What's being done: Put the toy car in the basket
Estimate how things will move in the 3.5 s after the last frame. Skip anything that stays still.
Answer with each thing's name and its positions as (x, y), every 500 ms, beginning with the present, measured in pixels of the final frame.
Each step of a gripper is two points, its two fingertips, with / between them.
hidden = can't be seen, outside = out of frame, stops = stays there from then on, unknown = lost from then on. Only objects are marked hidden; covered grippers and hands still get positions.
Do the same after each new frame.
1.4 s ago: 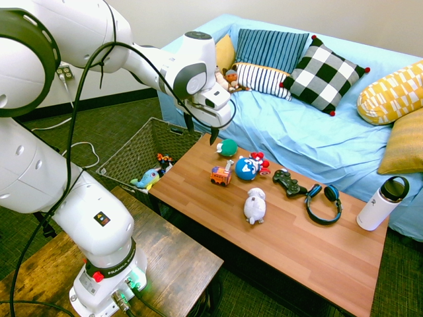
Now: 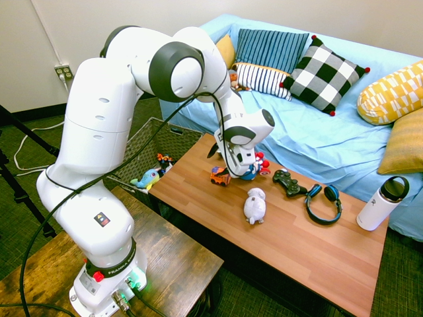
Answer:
orange toy car: (221, 175) (221, 175) (222, 174) (223, 174) (218, 165) (200, 143) hidden hidden
gripper: (217, 175)/(210, 158) (221, 178)/(215, 162) (224, 183)/(219, 167) (225, 185)/(220, 171) (227, 179)/(223, 171) (190, 137)/(184, 130) (172, 123)/(166, 118) (173, 119)/(165, 113)

